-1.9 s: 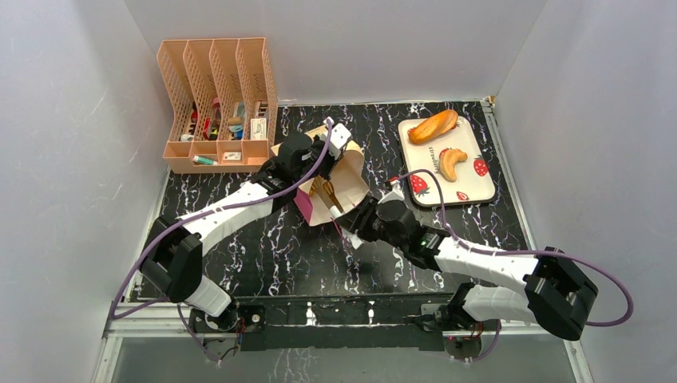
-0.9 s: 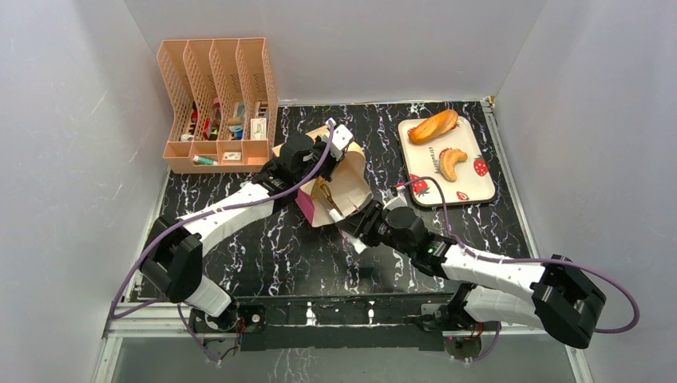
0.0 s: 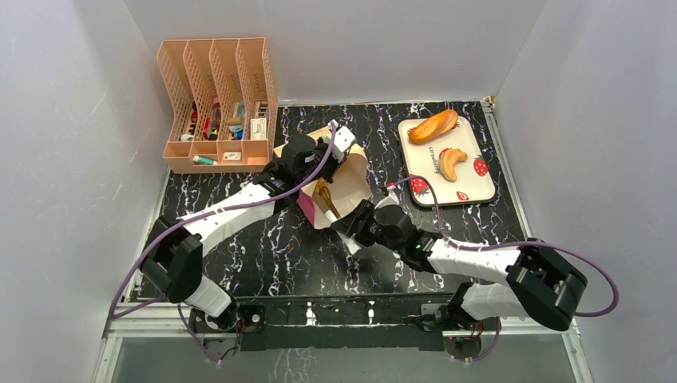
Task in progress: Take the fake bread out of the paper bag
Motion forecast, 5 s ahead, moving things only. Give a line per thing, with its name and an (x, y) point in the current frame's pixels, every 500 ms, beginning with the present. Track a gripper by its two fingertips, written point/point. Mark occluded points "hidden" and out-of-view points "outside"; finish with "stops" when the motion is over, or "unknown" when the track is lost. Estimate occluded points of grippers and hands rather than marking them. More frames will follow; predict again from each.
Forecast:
paper bag: (324, 177) (325, 176) (323, 172) (321, 168) (320, 163) (318, 161) stops
metal tongs with white handle: (335, 218) (333, 217) (340, 219) (347, 221) (353, 223) (360, 227) (359, 225) (353, 224) (348, 223) stops
robot's left gripper: (347, 158)/(347, 158) (347, 159)/(347, 159) (345, 154)/(345, 154) (340, 148)/(340, 148) (338, 138)/(338, 138) (339, 138)/(339, 138) (339, 139)/(339, 139) (342, 146)/(342, 146) (342, 150)/(342, 150) stops
robot's right gripper: (333, 225)/(340, 229) (333, 224)/(336, 226) (337, 220)/(340, 222) (347, 225)/(350, 227) (354, 233)/(357, 234) (364, 238)/(367, 239) (361, 237)/(364, 238) (349, 233)/(353, 234) (342, 230)/(348, 233) stops

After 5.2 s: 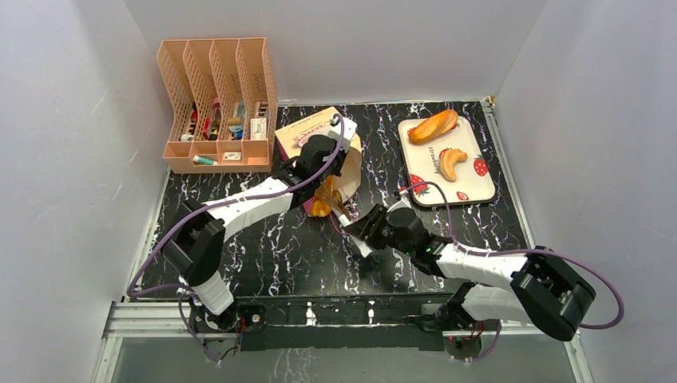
metal tongs with white handle: (348, 223) (340, 219) (344, 219) (352, 220) (365, 219) (389, 215) (403, 196) (410, 175) (425, 163) stops
braided bread: (325, 190) (327, 191) (331, 191) (336, 189) (347, 185) (374, 175) (402, 159) (418, 146) (438, 142) stops
robot's left gripper: (341, 152)/(341, 152) (343, 153)/(343, 153) (344, 153)/(344, 153) (341, 148)/(341, 148) (338, 132)/(338, 132) (335, 123)/(335, 123) (337, 133)/(337, 133) (339, 136)/(339, 136) (341, 140)/(341, 140) stops
robot's right gripper: (346, 229)/(352, 233) (338, 226)/(344, 229) (337, 227)/(339, 228) (345, 225)/(348, 227) (367, 237)/(369, 238) (393, 223)/(396, 225) (397, 208)/(400, 210) (414, 176)/(417, 179) (422, 169)/(425, 173) stops

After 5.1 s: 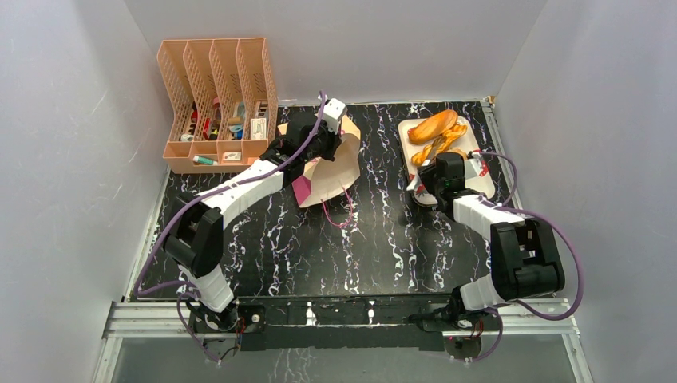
robot's right gripper: (421, 170)/(423, 173) (421, 164)/(426, 175) (420, 165)/(426, 175) (414, 174)/(420, 185) (414, 173)/(420, 182) (415, 178)/(419, 184) (413, 183)/(413, 183) (413, 181)/(413, 181) (418, 182)/(418, 182) (432, 174)/(432, 174) (422, 169)/(422, 169)

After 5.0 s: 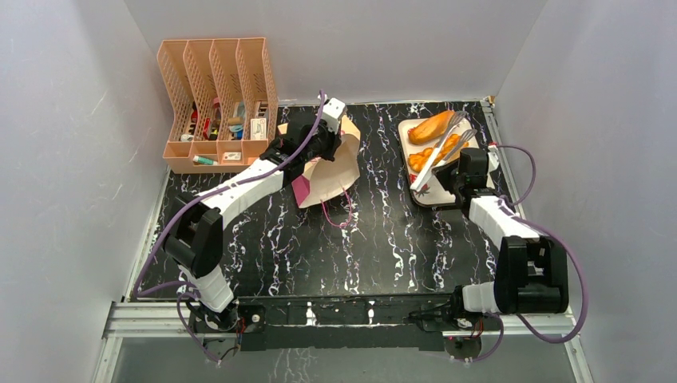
paper bag: (322, 160) (325, 160) (328, 159) (331, 158) stops
metal tongs with white handle: (441, 152) (391, 184) (379, 202) (368, 218) (358, 235) (350, 221) (346, 211) (344, 209) stops
robot's left gripper: (340, 141)/(340, 141) (345, 142)/(345, 142) (356, 144)/(356, 144) (356, 147)/(356, 147) (356, 147)/(356, 147) (357, 153)/(357, 153) stops
robot's right gripper: (434, 169)/(434, 169) (392, 205)/(392, 205) (374, 249)/(374, 249) (369, 241)/(369, 241) (368, 250)/(368, 250) (364, 245)/(364, 245) (362, 229)/(362, 229) (353, 213)/(356, 212) (355, 205)/(365, 204) (346, 188)/(366, 187) (335, 210)/(360, 205)

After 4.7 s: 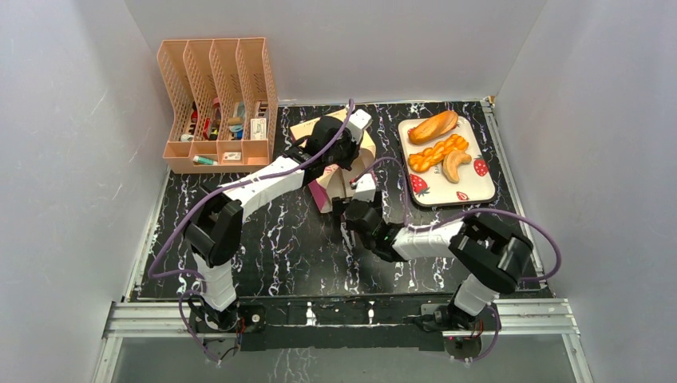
metal tongs with white handle: (342, 206) (342, 206) (342, 206) (342, 206) (342, 205) (342, 203) (343, 199) (342, 196) (339, 194) (334, 191) (333, 190)
robot's right gripper: (335, 209)/(361, 204) (332, 215)/(353, 210) (333, 216)/(349, 211) (334, 215)/(346, 212) (338, 210)/(349, 208) (338, 207)/(350, 205) (337, 200)/(348, 200) (335, 198)/(344, 199) (329, 204)/(338, 205) (324, 195)/(332, 197) (326, 196)/(332, 196)

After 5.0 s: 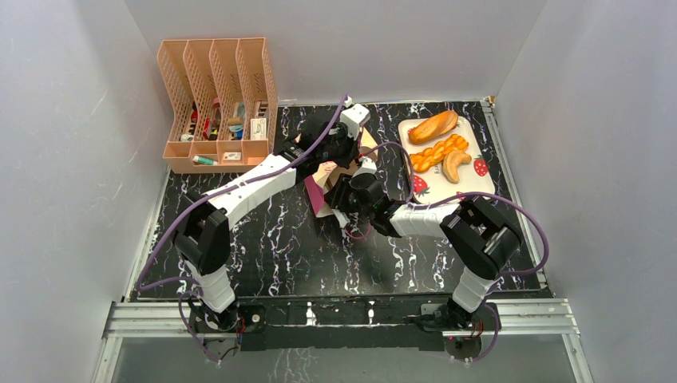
paper bag: (335, 167) (336, 166) (336, 166) (336, 165) (337, 164) (339, 165) (336, 163) (328, 158) (322, 158) stops
metal tongs with white handle: (332, 189) (337, 191) (338, 192) (334, 194) (330, 196) (334, 200) (347, 207) (375, 208) (415, 184) (437, 160) (440, 158)
bread slice: hidden hidden hidden hidden hidden hidden (343, 169) (370, 165) (425, 144) (456, 129) (458, 134)
robot's left gripper: (359, 154)/(359, 154) (357, 151)/(357, 151) (357, 150)/(357, 150) (358, 151)/(358, 151) (358, 150)/(358, 150) (361, 147)/(361, 147) (355, 143)/(355, 143) (350, 132)/(350, 132) (342, 131)/(342, 131) (343, 141)/(343, 141) (343, 141)/(343, 141)
robot's right gripper: (325, 196)/(332, 197) (329, 196)/(335, 197) (331, 201)/(337, 201) (324, 204)/(330, 204) (322, 203)/(326, 203) (329, 206)/(332, 206) (347, 216)/(350, 216) (374, 225)/(377, 225) (398, 213)/(402, 214) (425, 176)/(428, 178) (429, 166)/(432, 168)

